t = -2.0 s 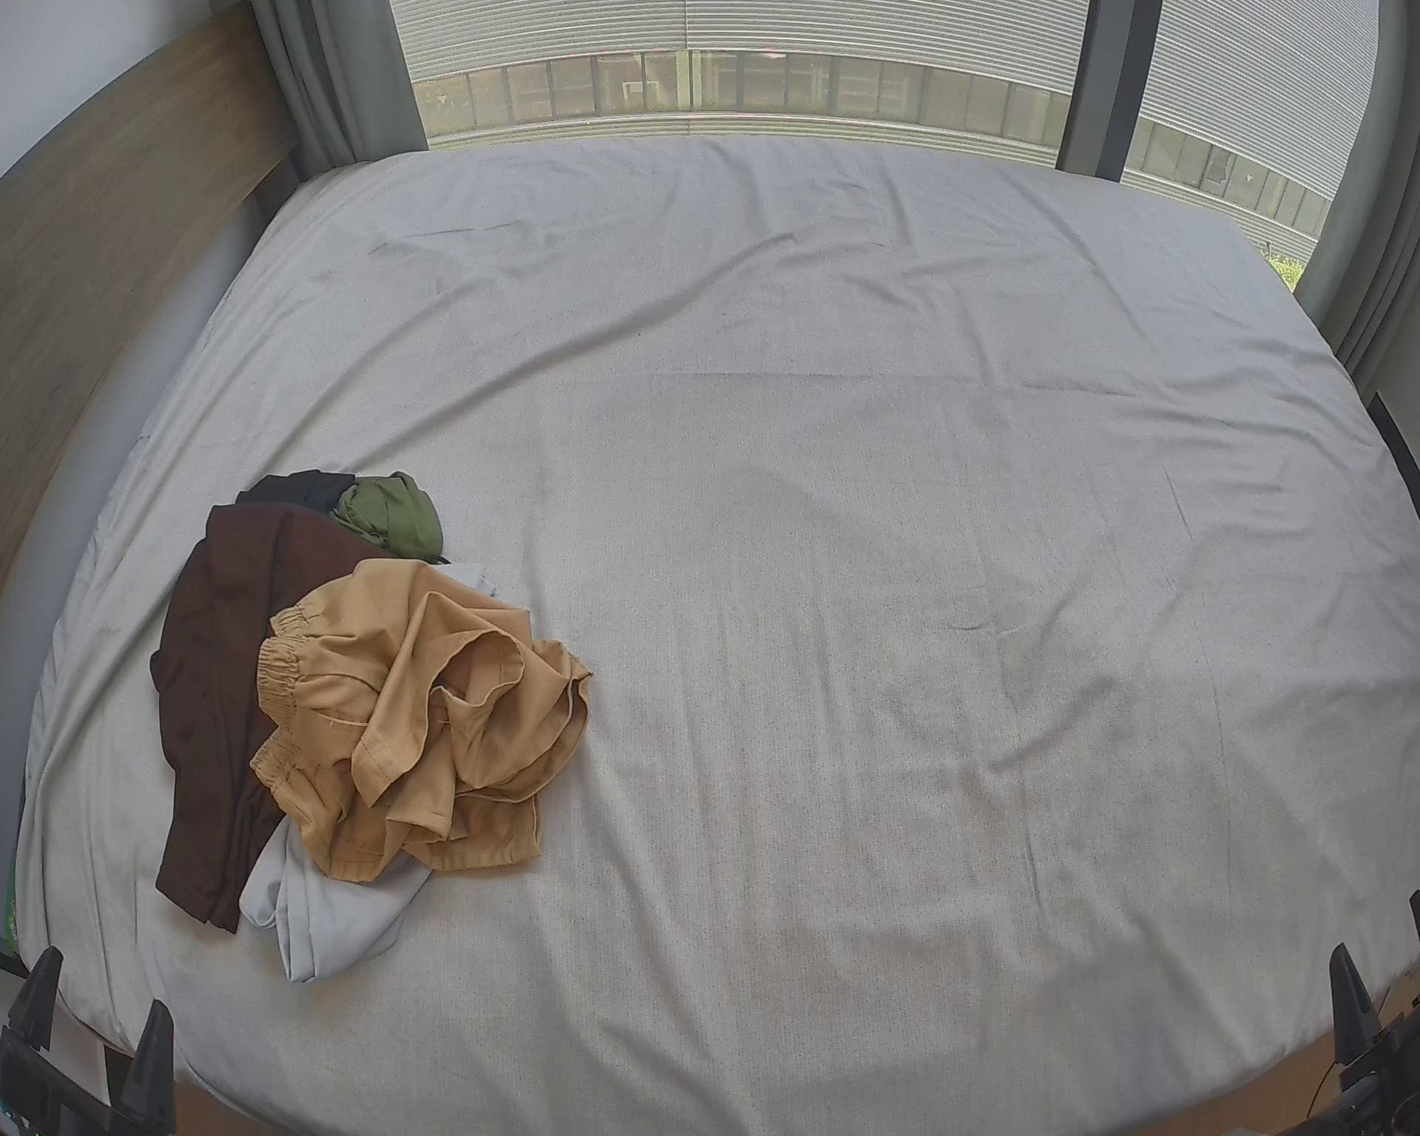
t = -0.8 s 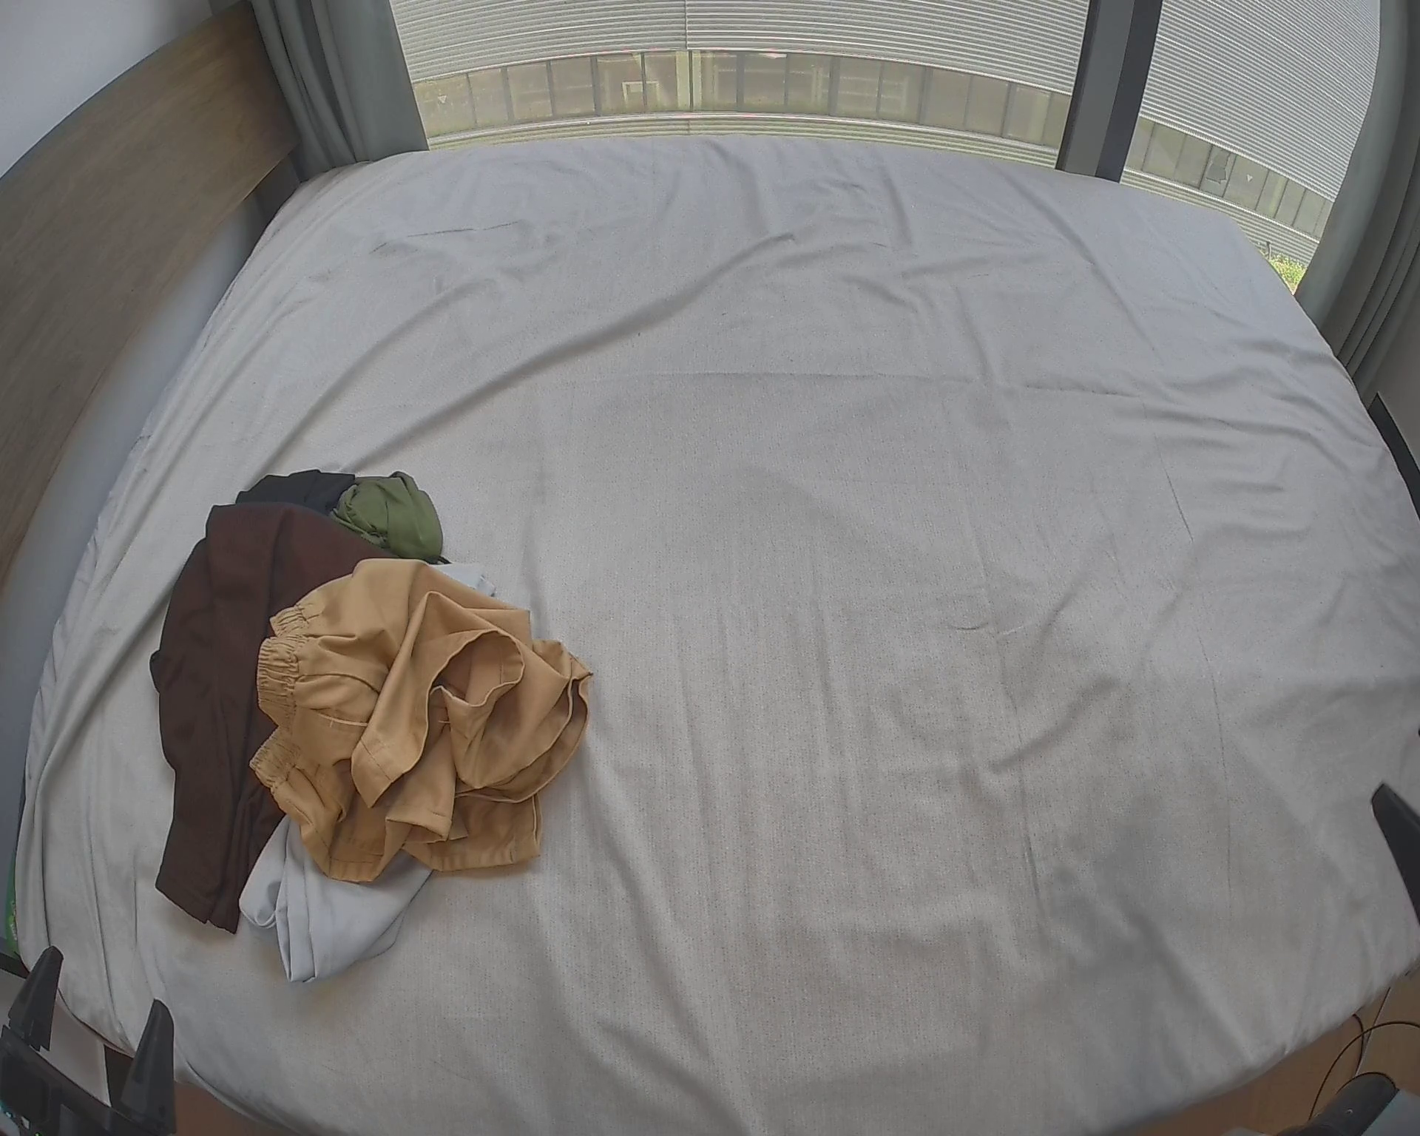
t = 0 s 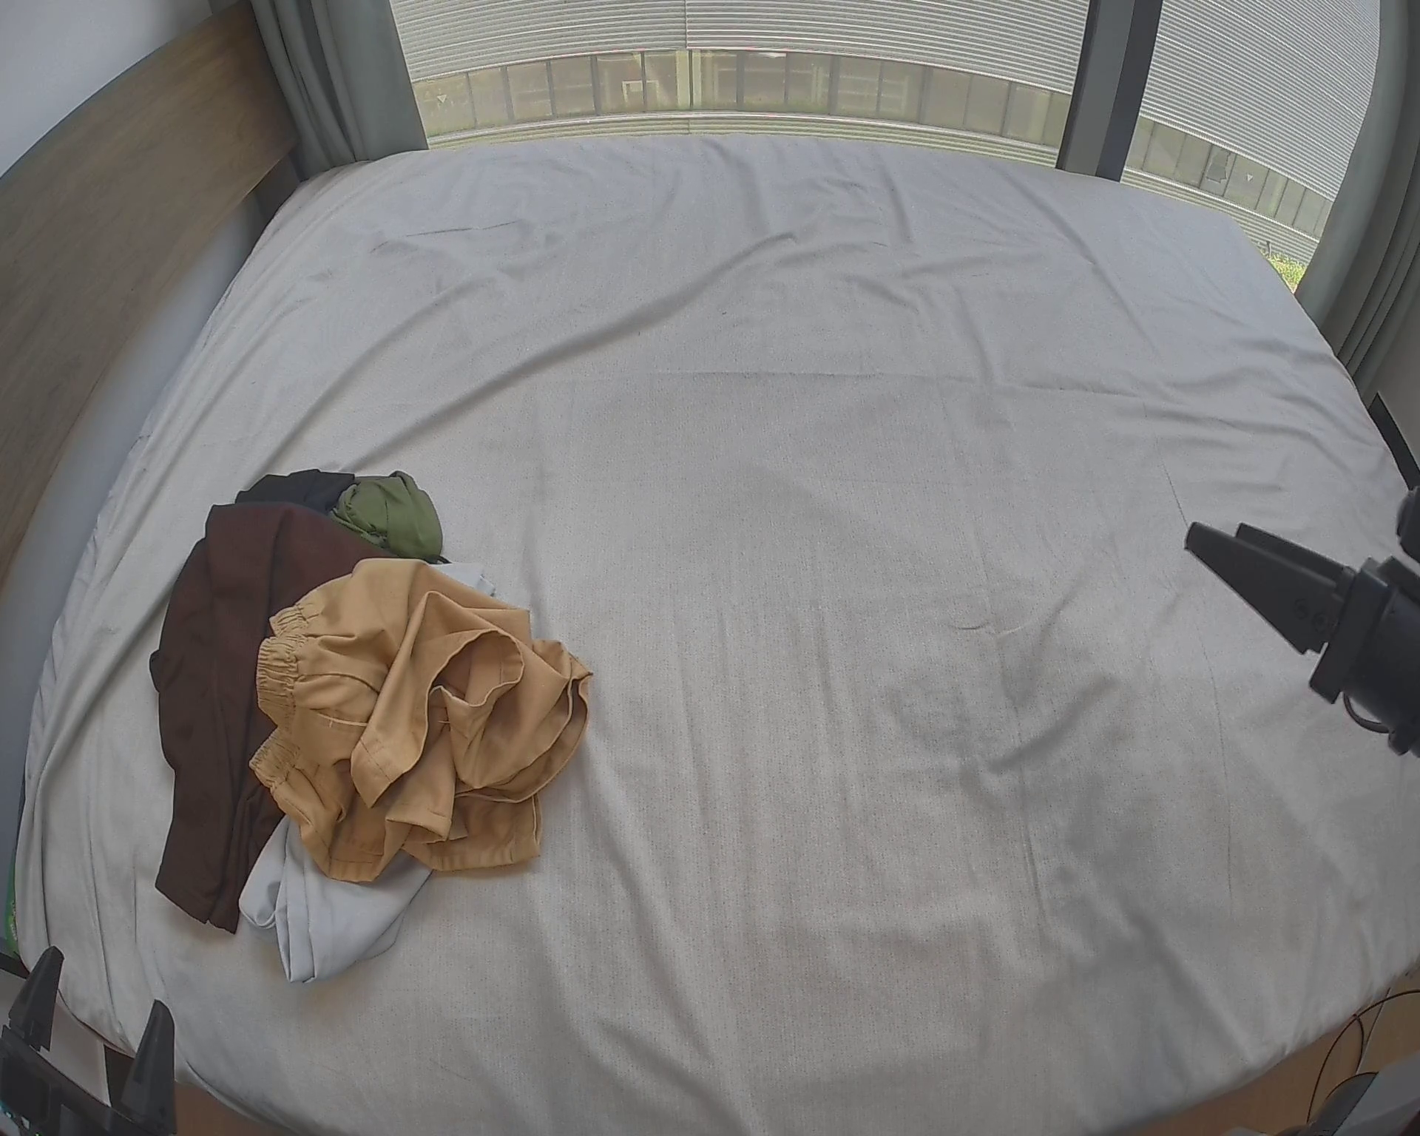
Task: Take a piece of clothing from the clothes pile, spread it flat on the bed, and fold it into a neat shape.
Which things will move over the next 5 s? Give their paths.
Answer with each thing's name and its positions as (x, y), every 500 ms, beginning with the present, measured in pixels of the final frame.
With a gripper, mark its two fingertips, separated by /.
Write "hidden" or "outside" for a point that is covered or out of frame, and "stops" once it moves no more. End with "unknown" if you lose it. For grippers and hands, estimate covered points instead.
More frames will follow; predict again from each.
robot's right gripper: (1201, 520)/(1248, 522) (969, 592)/(1046, 584) (772, 658)/(871, 636) (656, 702)/(761, 679) (556, 728)/(659, 710) (492, 784)/(595, 769) (476, 822)/(577, 807) (451, 837)/(550, 828) (445, 835)/(541, 828) (502, 829)/(507, 829) (537, 839)/(543, 839)

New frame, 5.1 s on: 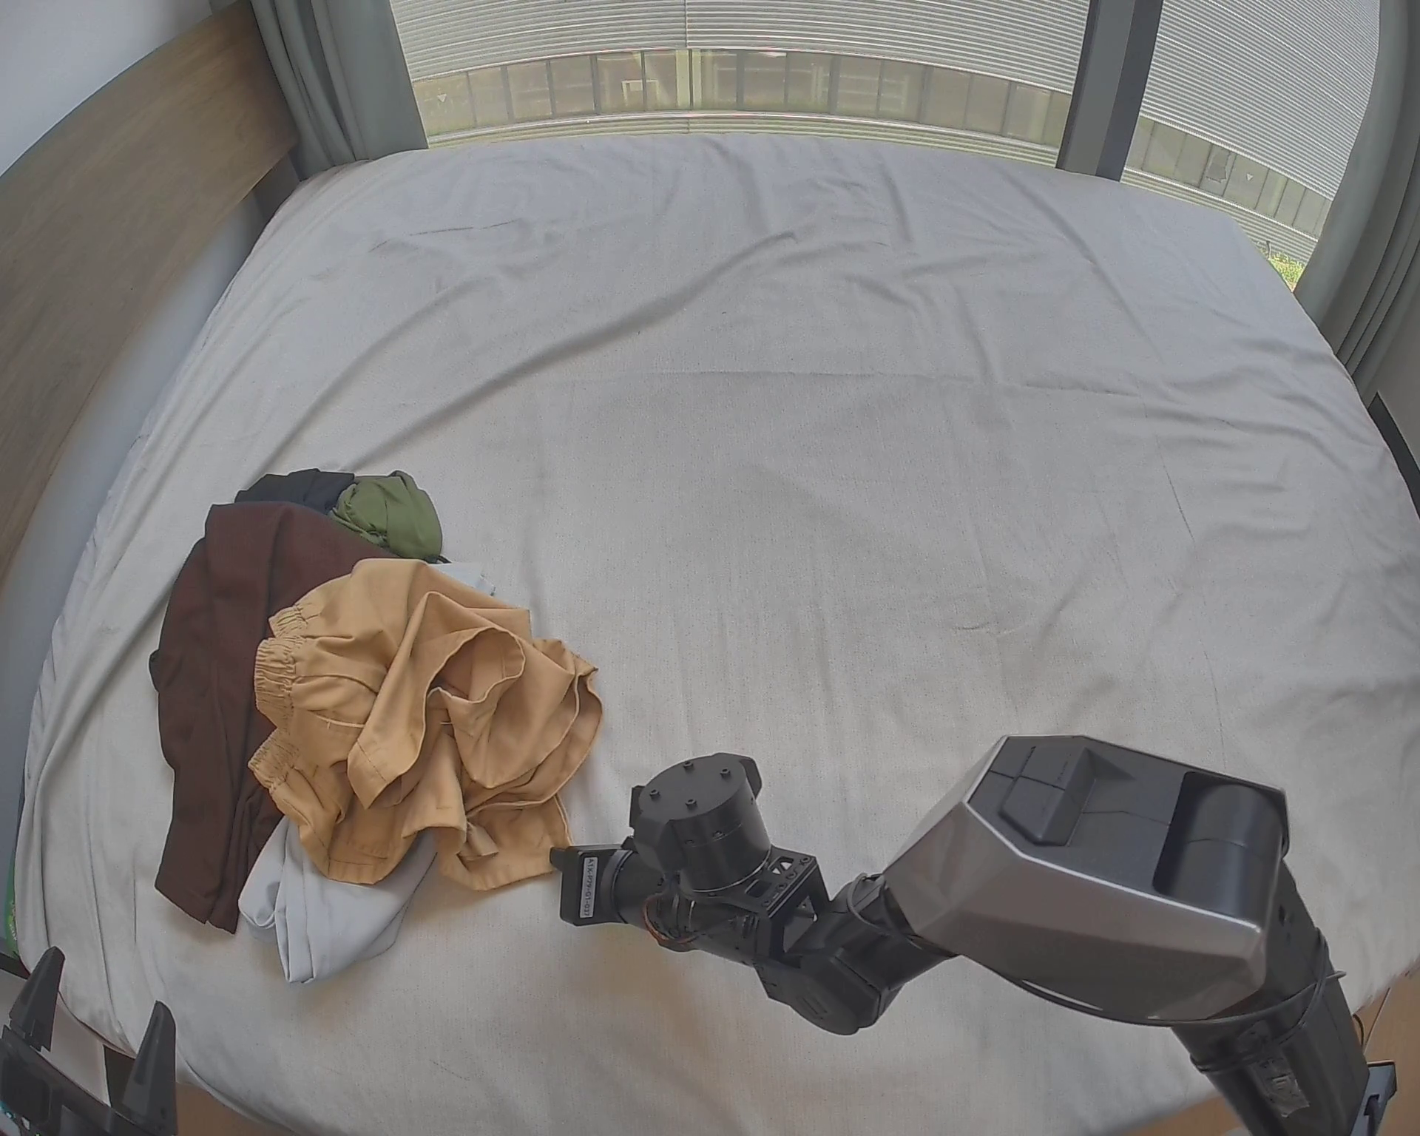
tan drawstring shorts: (424, 723) (437, 730) (450, 741) (473, 751) (495, 761) (532, 777) (578, 796) (620, 814) (654, 829) (683, 843) (705, 852)
robot's right gripper: (551, 844)/(557, 844) (611, 844)/(617, 844) (673, 845)/(679, 845) (738, 840)/(744, 839) (787, 851)/(793, 851) (831, 855)/(837, 854) (898, 862)/(904, 861) (955, 878)/(961, 876) (1001, 883)/(1007, 882) (1032, 903)/(1037, 902) (1054, 911)/(1059, 910)

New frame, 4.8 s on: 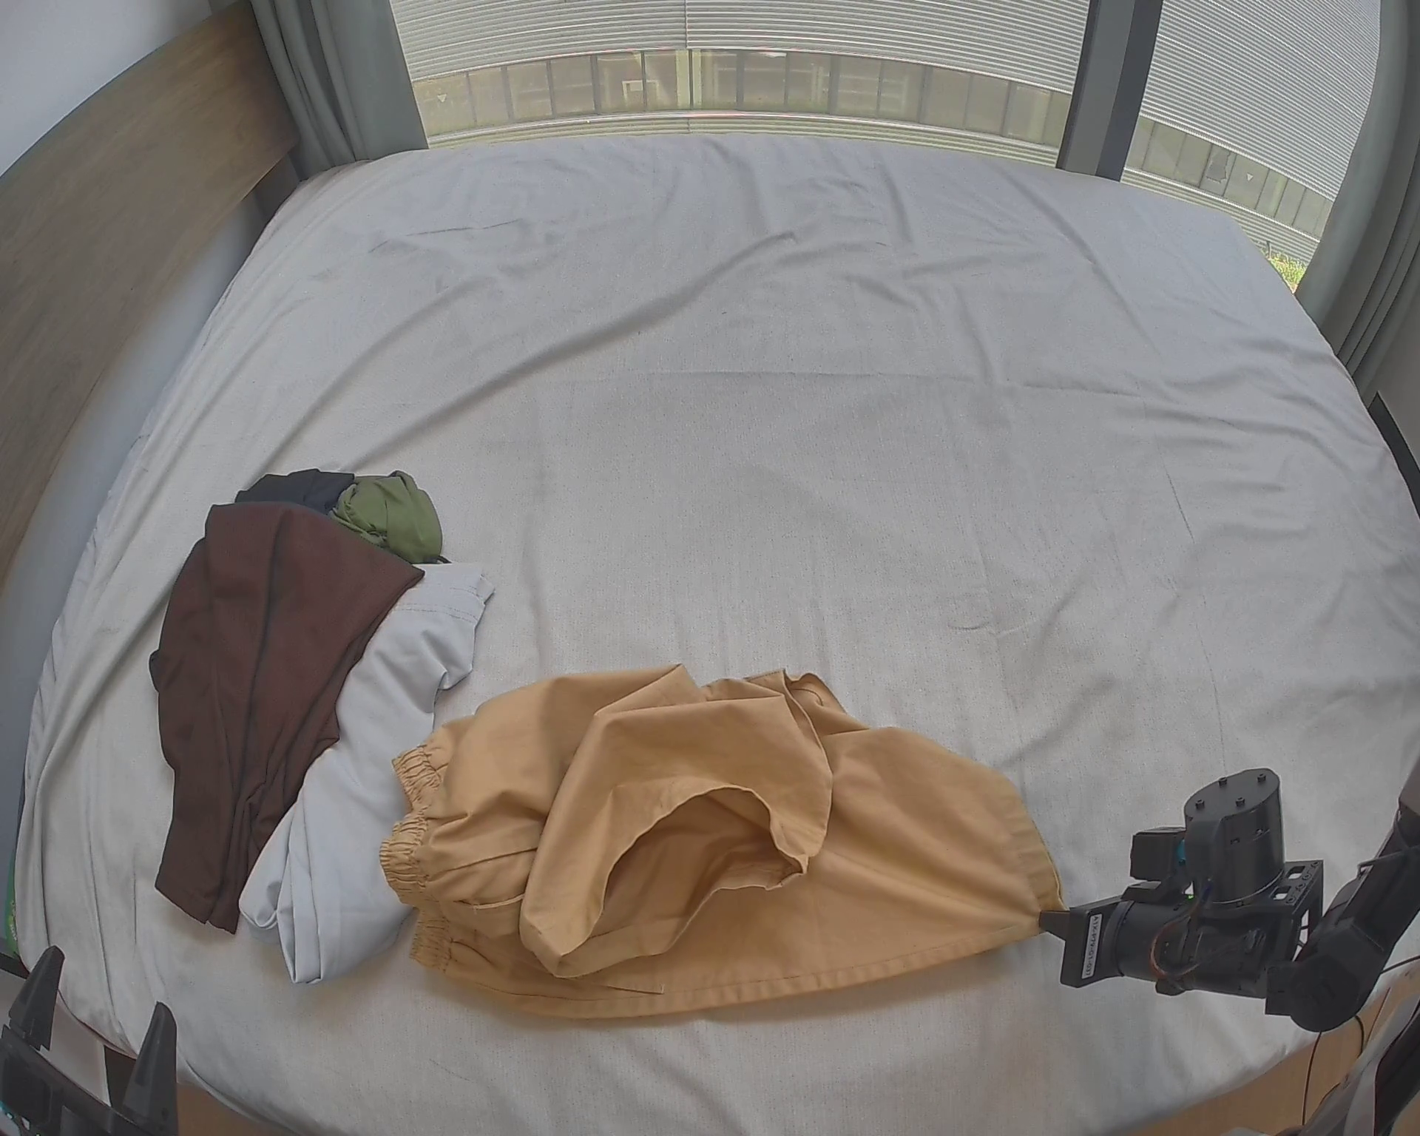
tan drawstring shorts: (697, 850) (717, 856) (730, 861) stops
robot's left gripper: (59, 948)/(161, 1005) (59, 948)/(161, 1005) (59, 948)/(160, 1005) (59, 948)/(160, 1005) (60, 948)/(162, 1006) (62, 948)/(166, 1010) (63, 947)/(169, 1012) outside/(22, 896) (58, 558)/outside (258, 608)/(290, 667) (339, 741)/(382, 792)
robot's right gripper: (1046, 910)/(1051, 909) (1066, 913)/(1071, 912) (1078, 915)/(1083, 914) (1079, 922)/(1085, 921) (1003, 882)/(1094, 856) (951, 808)/(1044, 781) (858, 754)/(945, 712) (831, 803)/(918, 749) (810, 823)/(893, 756) (799, 839)/(881, 773) (789, 852)/(871, 787)

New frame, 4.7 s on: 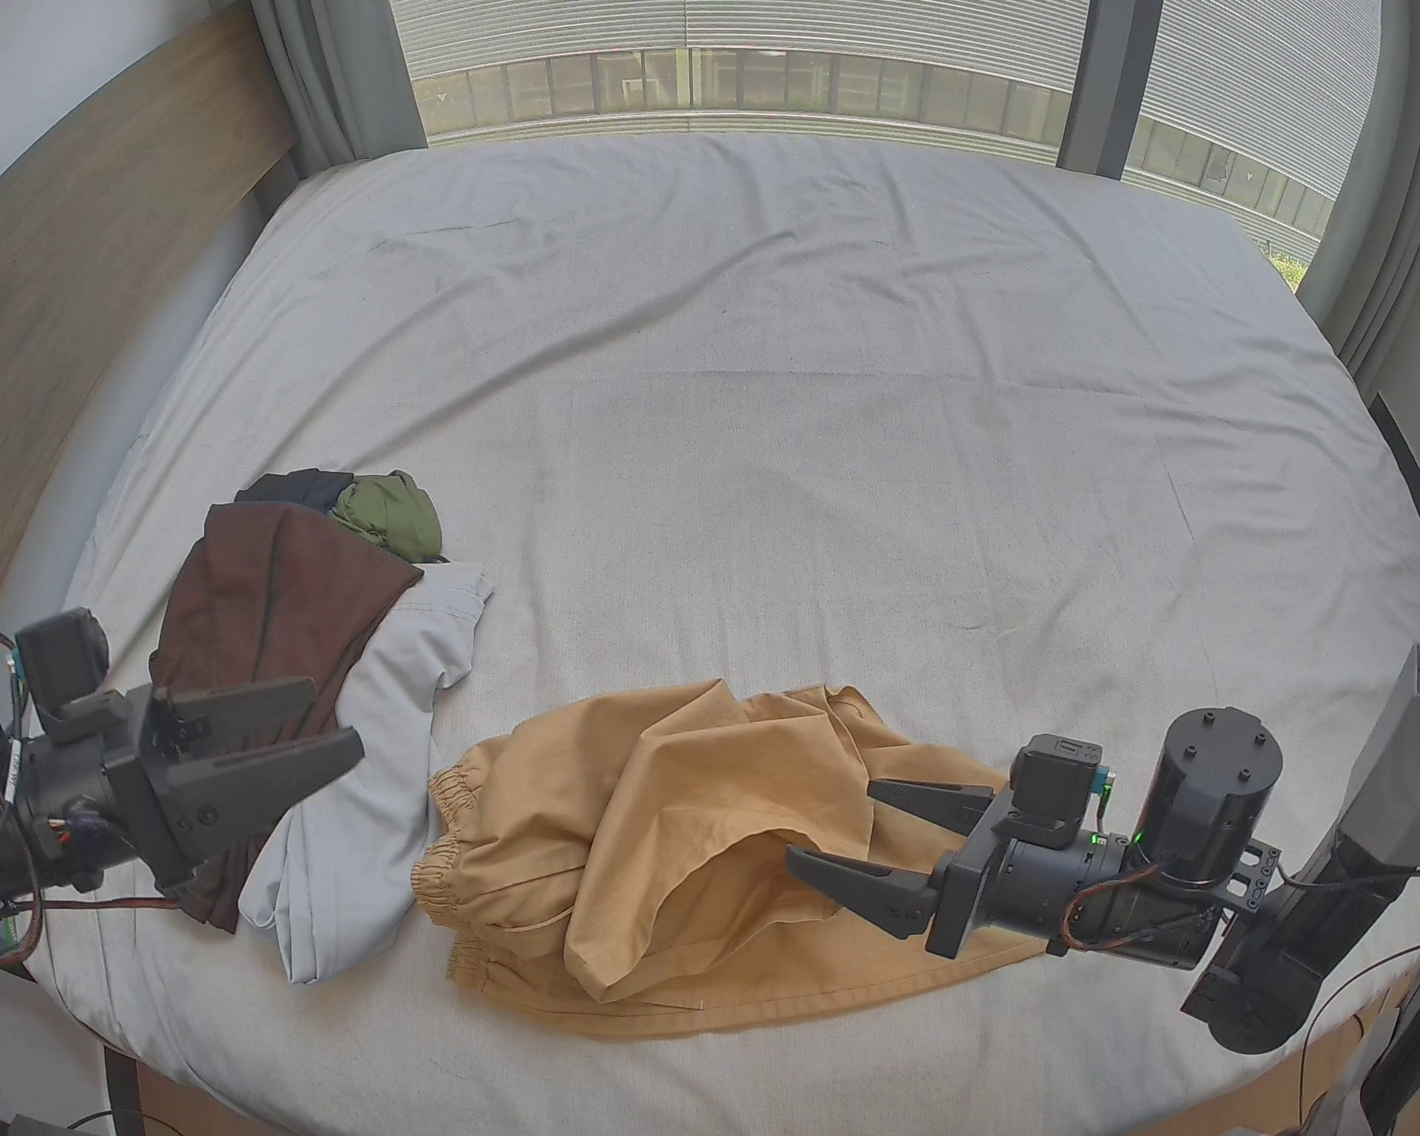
robot's left gripper: (306, 678)/(345, 735) (355, 773)/(401, 820) (383, 831)/(439, 885) (389, 862)/(445, 903) (420, 896)/(477, 937) (457, 892)/(513, 942) (486, 878)/(542, 936) (520, 913)/(524, 916) (506, 846)/(509, 848) (489, 754)/(491, 755) (494, 737)/(497, 737)
robot's right gripper: (792, 845)/(874, 780) (788, 854)/(871, 790) (786, 860)/(869, 796) (786, 862)/(869, 799) (786, 862)/(869, 798) (786, 862)/(869, 798) (786, 863)/(869, 799) (786, 863)/(869, 799) (786, 863)/(868, 799) (758, 884)/(841, 814) (663, 938)/(750, 866)

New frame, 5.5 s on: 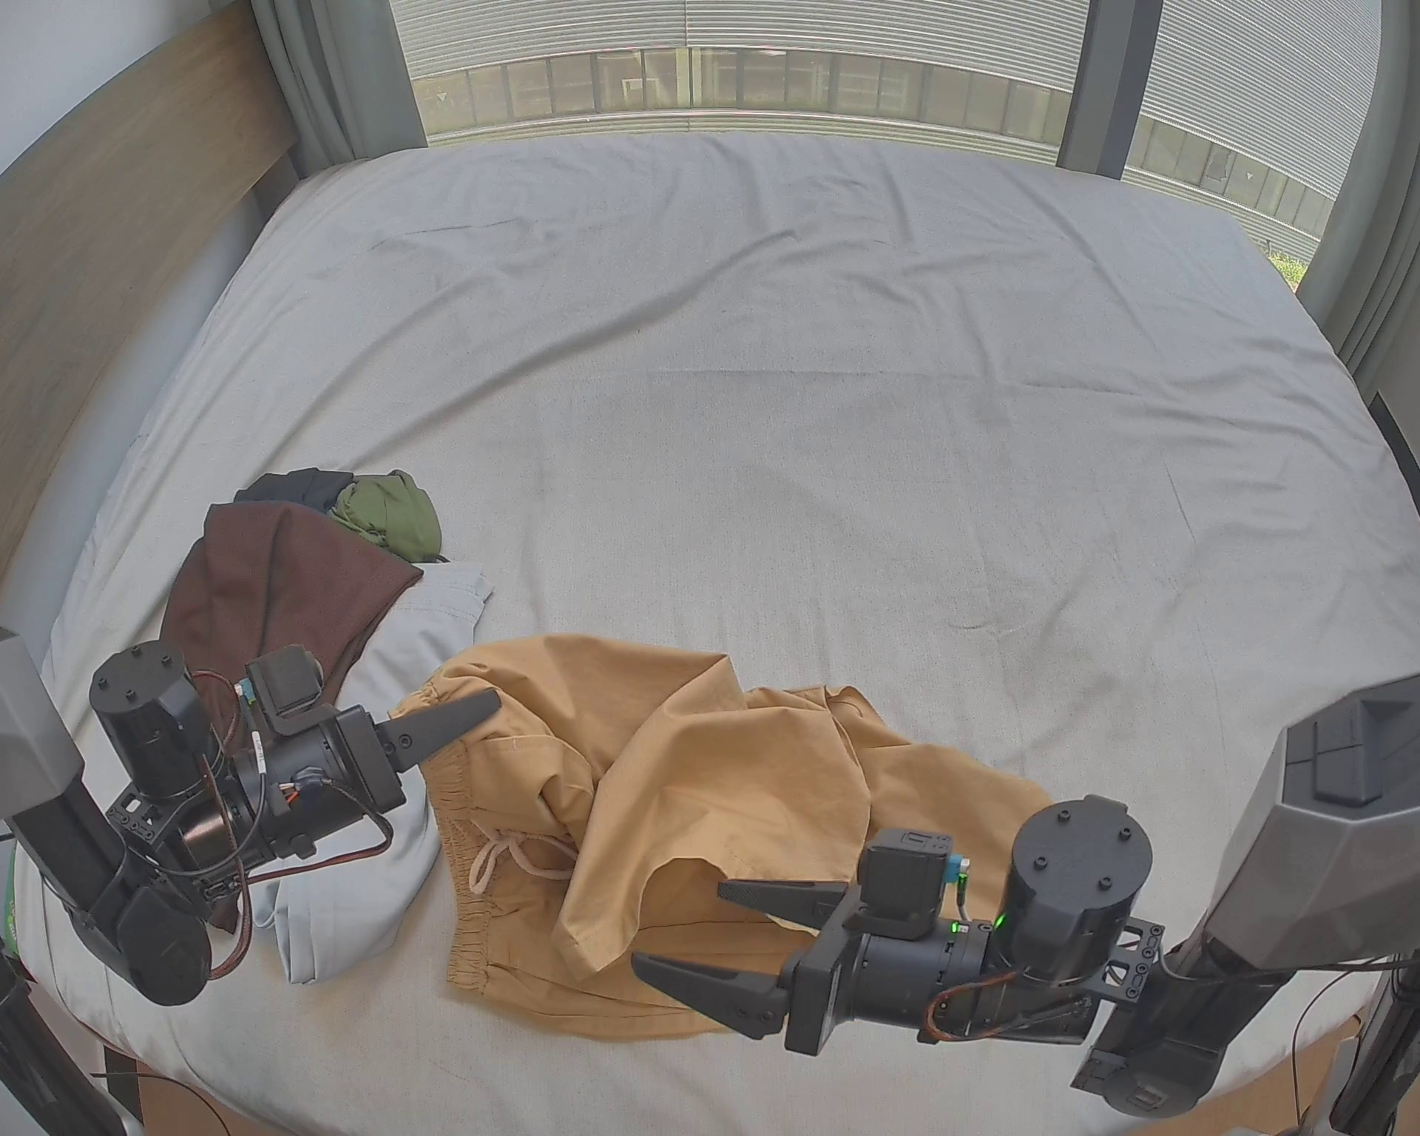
robot's right gripper: (634, 949)/(721, 879) (611, 934)/(702, 878) (635, 814)/(727, 788) (734, 754)/(738, 754) (839, 663)/(842, 663) (843, 711)/(854, 713) (766, 775)/(830, 773) (736, 825)/(799, 813) (729, 906)/(795, 887) (652, 940)/(722, 907) (631, 967)/(698, 928)

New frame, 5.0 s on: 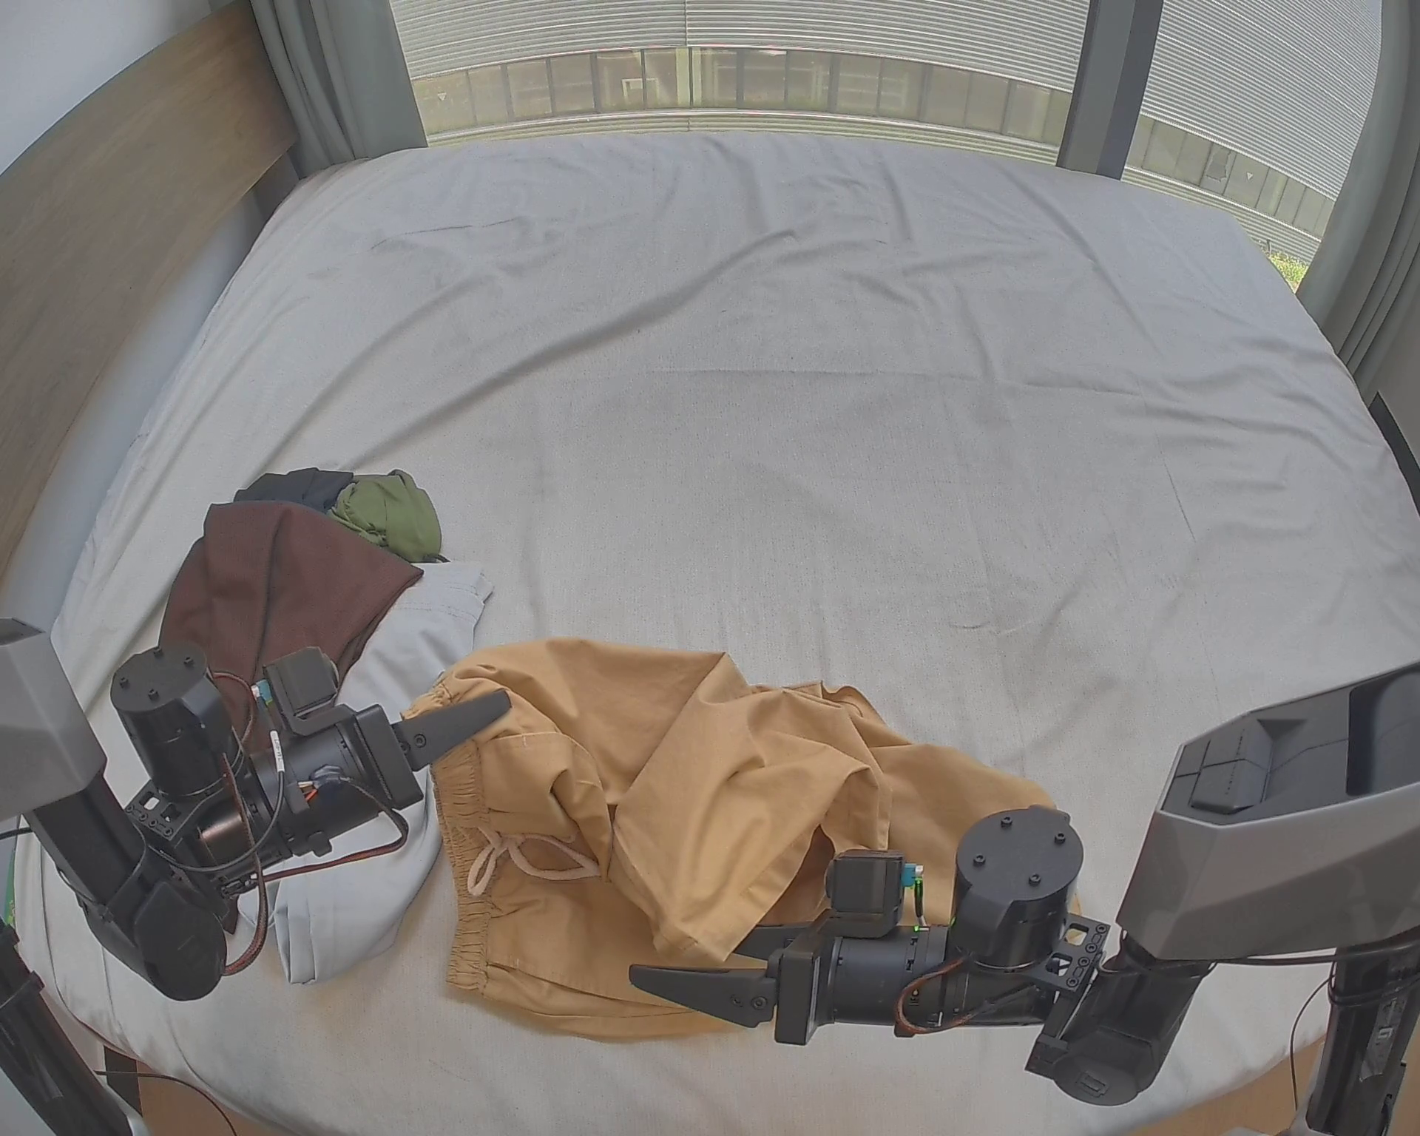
tan drawstring shorts: (728, 843) (734, 839) (740, 835) (742, 834) (743, 834) (743, 834) (743, 834) (739, 827) (728, 808) (701, 779) (688, 750)
robot's left gripper: (501, 699)/(503, 698) (501, 701)/(504, 700) (503, 706)/(506, 705) (506, 712)/(509, 711) (505, 713)/(508, 712) (506, 714)/(509, 713) (506, 714)/(509, 713) (506, 707)/(508, 706) (465, 597)/(467, 595) (411, 532)/(413, 529) (393, 510)/(395, 508)
robot's right gripper: (631, 967)/(698, 928) (703, 895)/(706, 894) (845, 705)/(847, 706) (893, 680)/(895, 681) (837, 716)/(873, 727) (804, 725)/(847, 732) (780, 741)/(819, 743) (805, 740)/(807, 740) (842, 680)/(844, 680) (877, 635)/(879, 635) (918, 596)/(920, 596)

